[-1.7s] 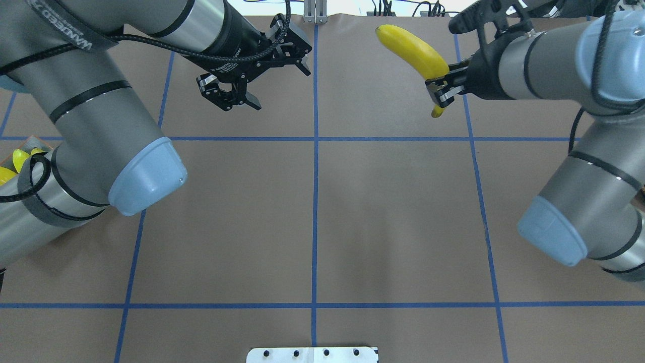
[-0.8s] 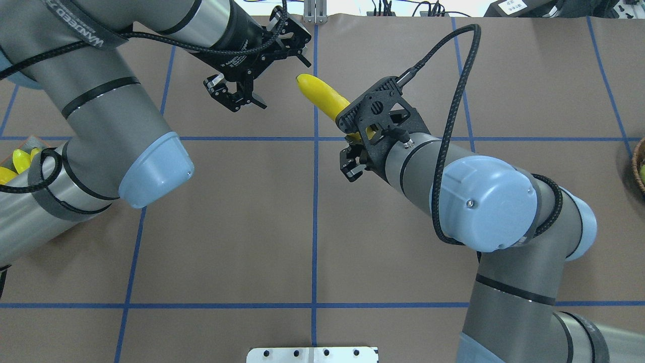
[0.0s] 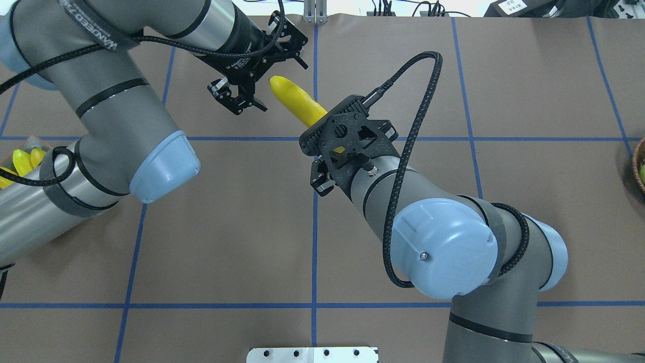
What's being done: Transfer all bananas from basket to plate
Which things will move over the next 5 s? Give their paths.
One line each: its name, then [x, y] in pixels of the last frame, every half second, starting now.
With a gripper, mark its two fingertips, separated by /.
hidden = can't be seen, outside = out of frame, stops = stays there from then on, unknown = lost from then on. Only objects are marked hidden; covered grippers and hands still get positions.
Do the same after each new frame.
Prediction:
long yellow banana: [310, 113] [307, 111] [303, 109] [300, 113] [299, 113] [299, 114] [294, 117] [272, 124] [229, 117] [179, 111] [105, 107]
robot's left gripper: [265, 105]/[302, 68] [264, 108]/[302, 71] [269, 117]/[307, 81] [273, 116]/[299, 92] [278, 115]/[297, 96] [279, 114]/[297, 97] [277, 113]/[295, 96] [251, 117]/[269, 102] [212, 110]/[230, 96] [164, 94]/[183, 84] [96, 88]/[114, 83]
robot's right gripper: [323, 147]/[342, 132] [318, 145]/[337, 130] [313, 142]/[332, 127] [312, 142]/[331, 127] [311, 141]/[330, 125] [301, 150]/[343, 118] [317, 128]/[362, 97] [383, 71]/[427, 48] [467, 33]/[507, 9] [565, 22]/[602, 8] [639, 37]/outside

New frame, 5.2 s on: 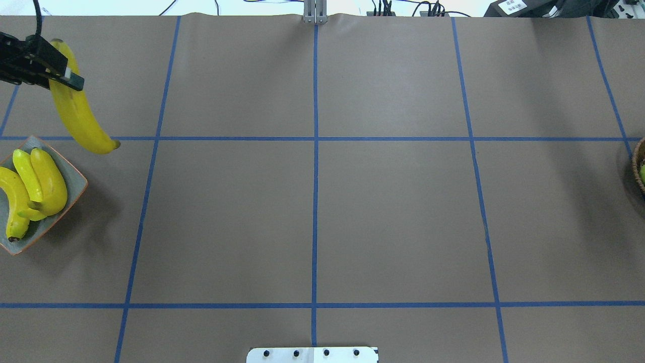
long yellow banana: [78, 106] [25, 122] [4, 170] hidden hidden hidden [2, 153] [9, 163] [16, 166] [22, 168] [29, 176]
robot's left gripper: [70, 88]/[87, 85] [15, 100]/[30, 102] outside outside outside outside outside [1, 166]/[17, 179] [11, 164]/[27, 176] [12, 160]/[28, 172] [7, 156]/[33, 175]

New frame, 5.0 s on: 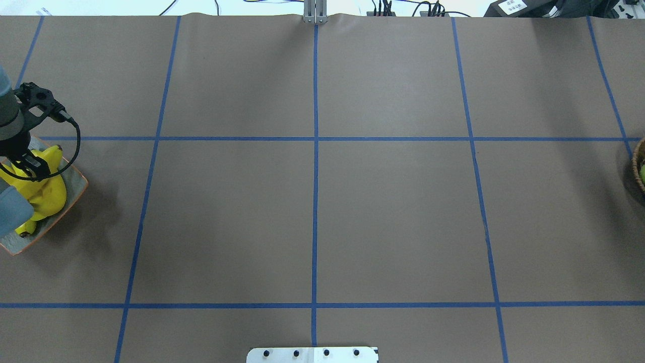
robot's left gripper: [6, 155]/[34, 176] [3, 149]/[39, 176] outside/[27, 156] outside outside outside outside outside outside outside outside

